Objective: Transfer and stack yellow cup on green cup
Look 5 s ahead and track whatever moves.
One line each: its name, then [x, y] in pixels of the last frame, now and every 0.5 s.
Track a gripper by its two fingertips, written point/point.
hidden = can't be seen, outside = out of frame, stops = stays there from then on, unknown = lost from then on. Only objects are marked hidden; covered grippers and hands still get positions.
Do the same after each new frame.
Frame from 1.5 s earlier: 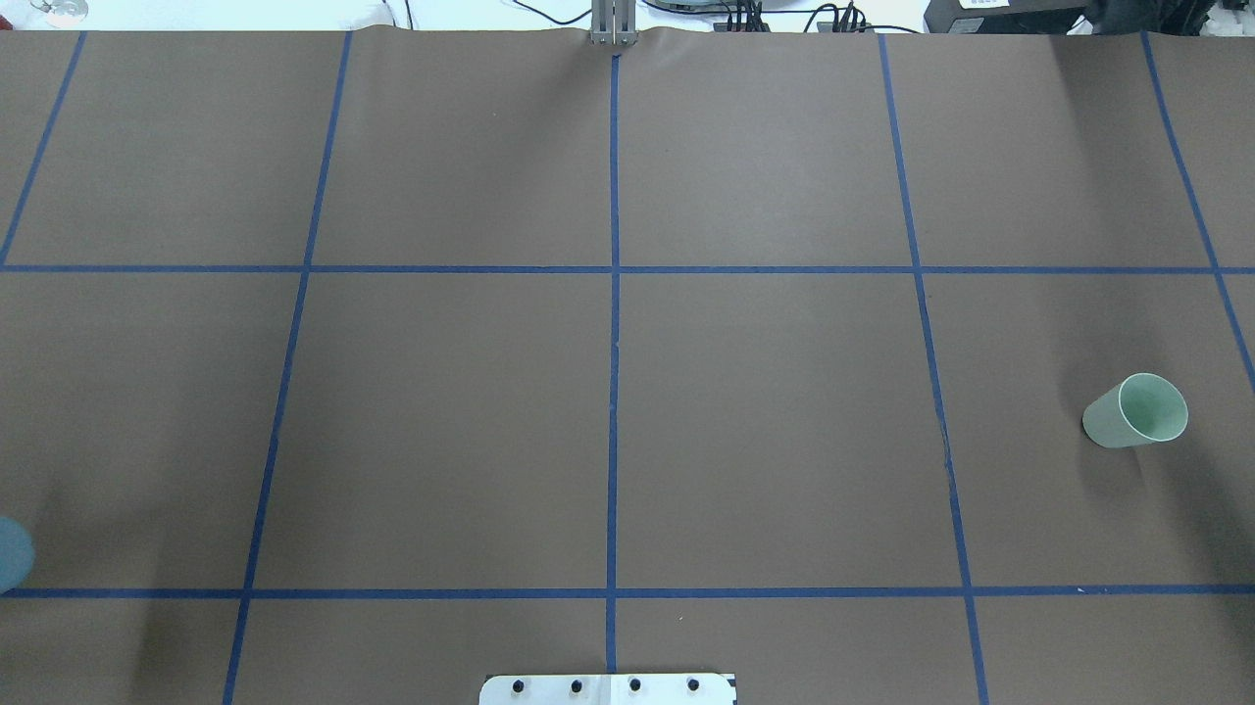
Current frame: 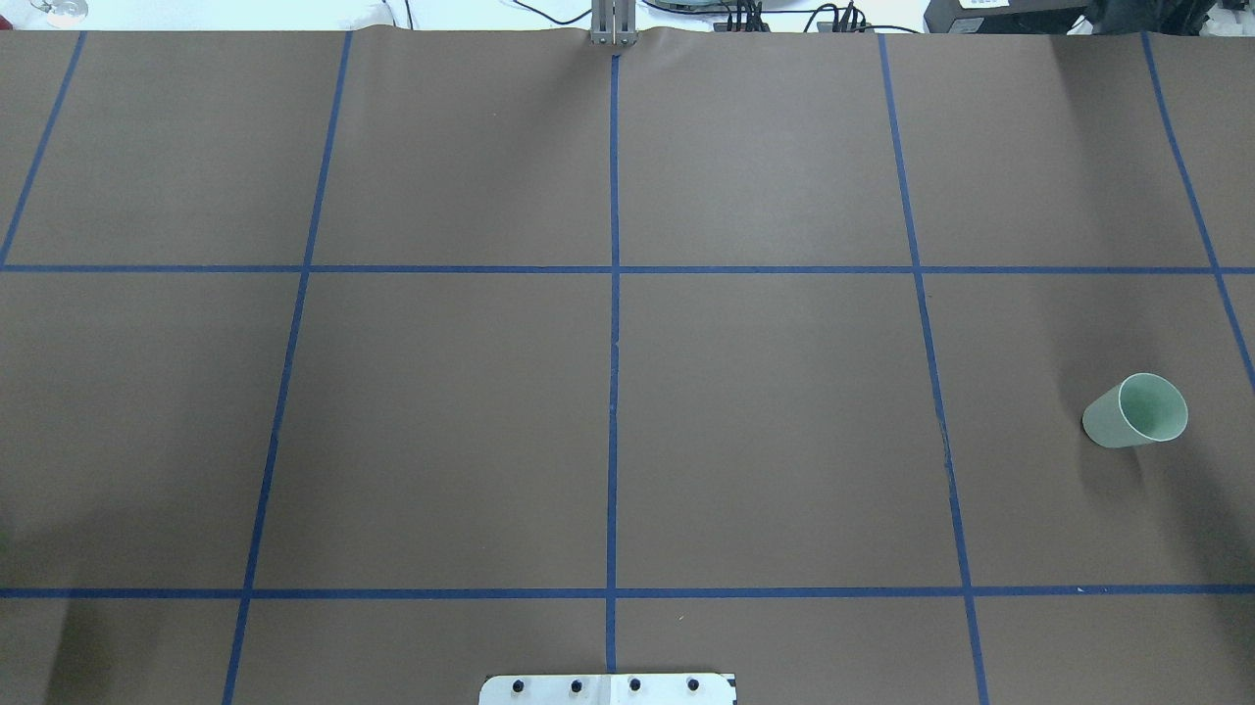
yellow cup: hidden hidden hidden hidden [51, 257] [137, 218] [253, 173] [380, 209] [463, 247] [519, 274] [560, 303]
robot's left gripper: outside outside outside outside outside/[33, 287] [146, 234]/[206, 223] [240, 182]/[300, 190] [384, 215]/[438, 239] [478, 248]/[522, 287] [527, 270]/[564, 316] [551, 294]/[586, 340]
robot's right gripper: outside outside outside outside outside outside outside outside [1141, 234]/[1204, 208] [1034, 242]/[1092, 226] [880, 269]/[943, 261]

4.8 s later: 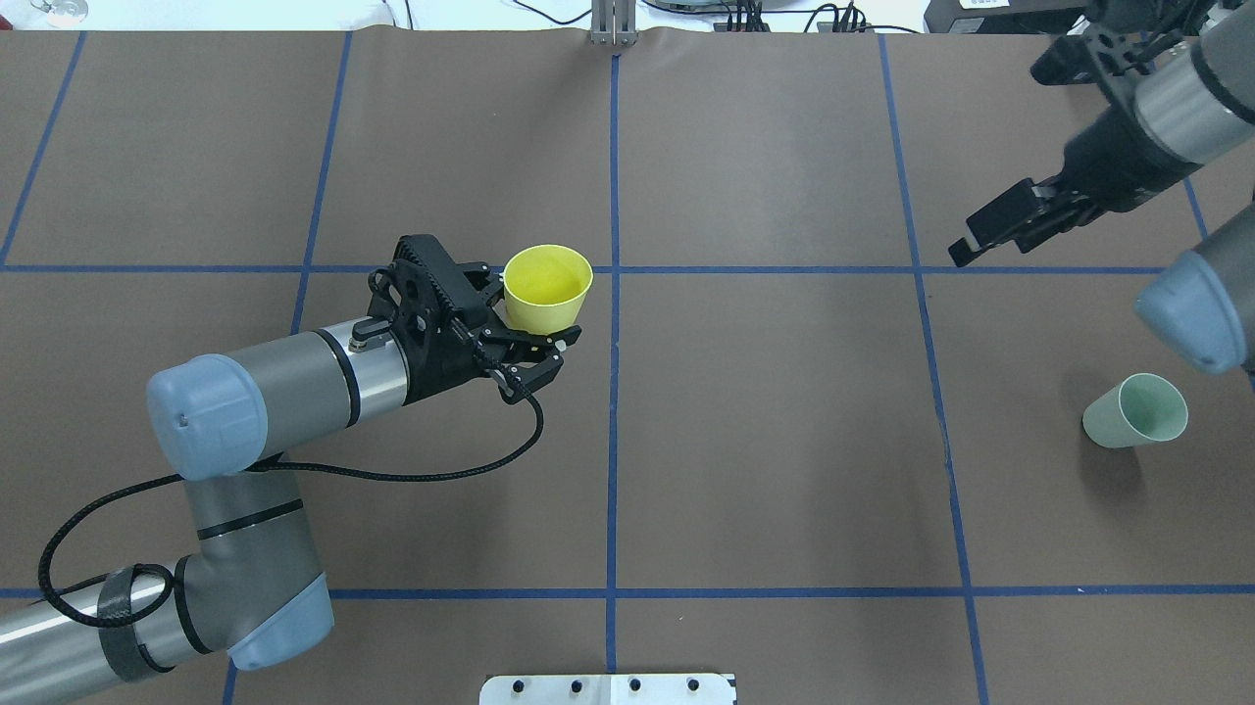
yellow cup: [547, 288] [573, 318] [599, 348] [621, 372] [630, 378] [635, 381] [637, 384] [637, 384] [640, 381] [690, 343] [810, 291]
robot's left gripper: [540, 284]/[576, 330] [564, 308]/[599, 355] [588, 349]/[622, 399] [615, 359]/[644, 416] [623, 363]/[651, 421] [627, 366]/[656, 425] [629, 367]/[657, 426] [628, 367]/[657, 425] [621, 362]/[658, 436] [617, 358]/[657, 441] [611, 356]/[652, 439]
robot's right gripper: [958, 258]/[1016, 244] [814, 280]/[882, 275] [734, 302]/[808, 303] [688, 332]/[767, 334] [665, 368]/[744, 367] [651, 381]/[724, 378] [644, 397]/[700, 394] [657, 400]/[671, 400] [667, 388]/[672, 388] [678, 373]/[682, 374] [841, 284]/[844, 285]

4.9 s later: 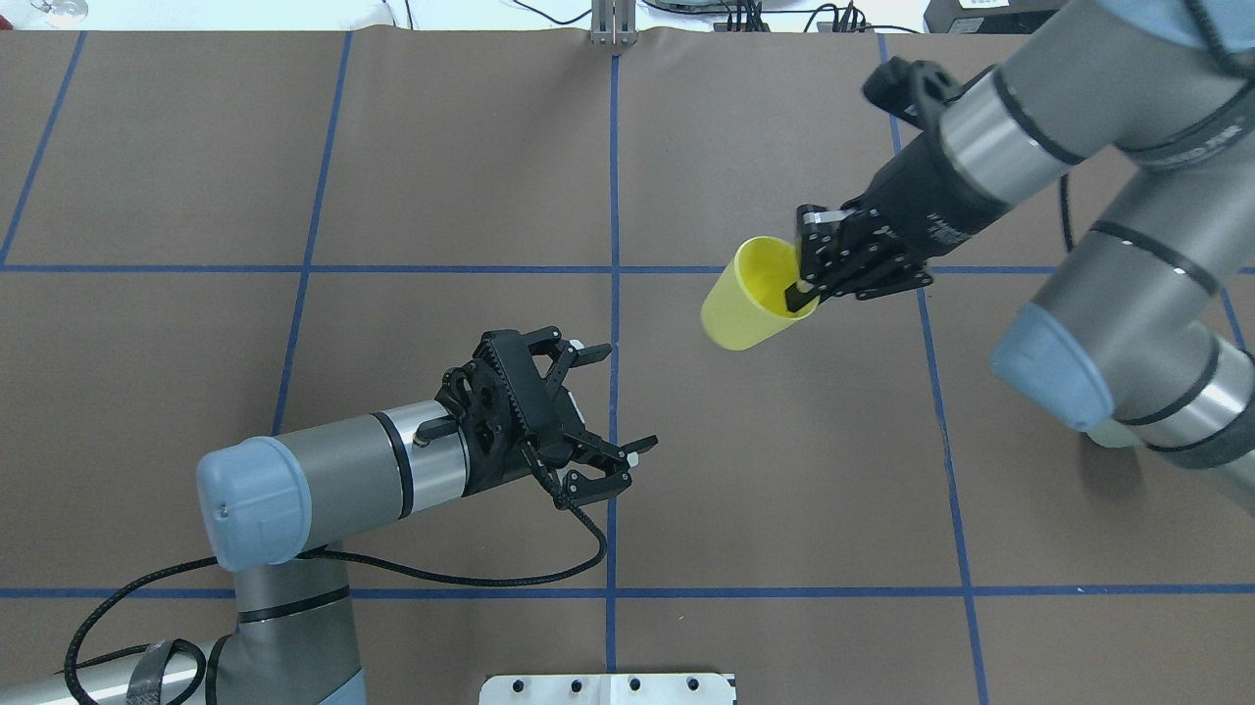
yellow cup: [757, 294] [1004, 283] [1129, 352] [1184, 392] [1188, 393] [1192, 380] [1191, 378] [1188, 378] [1181, 386] [1151, 407] [1149, 405]
robot's left gripper: [612, 356]/[653, 439] [610, 350]/[654, 433] [604, 337]/[651, 418] [601, 334]/[649, 414] [601, 333]/[649, 413] [601, 333]/[649, 412] [600, 332]/[649, 412] [599, 332]/[647, 412] [599, 332]/[647, 412] [596, 327]/[646, 406] [588, 326]/[638, 402]
robot's right gripper: [788, 306]/[792, 307] [1034, 292]/[1037, 294] [1159, 370]/[1163, 372] [1217, 408]/[1222, 410] [1221, 410]/[1225, 412] [1227, 397]/[1231, 399] [1223, 393]/[1227, 395] [1222, 394]/[1226, 396] [1217, 400]/[1221, 402] [1209, 396]/[1223, 404] [1181, 372]/[1249, 405]

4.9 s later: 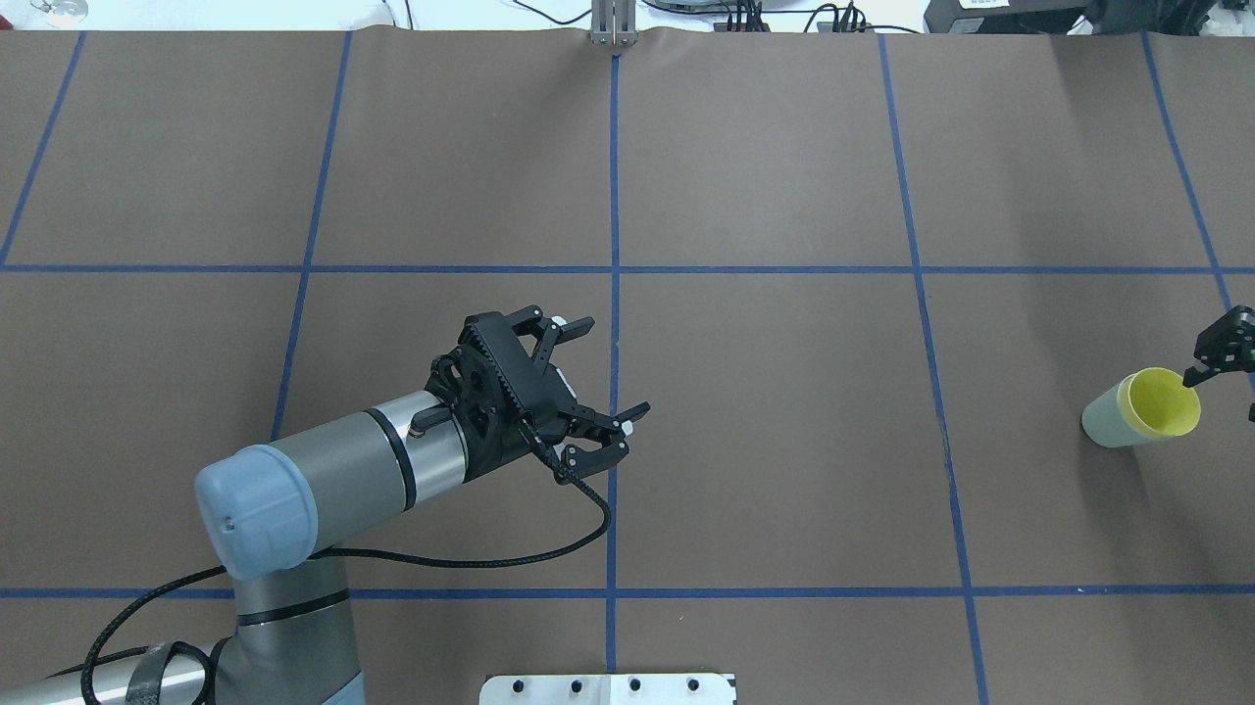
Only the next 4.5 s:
robot's left gripper: [593, 328]/[643, 405] [496, 248]/[551, 312] [299, 186]/[365, 228] [51, 187]/[131, 205] outside outside outside stops
robot's right gripper: [1188, 380]/[1246, 409] [1157, 318]/[1239, 355] [1169, 259]/[1252, 282] [1215, 226]/outside outside outside outside outside outside outside

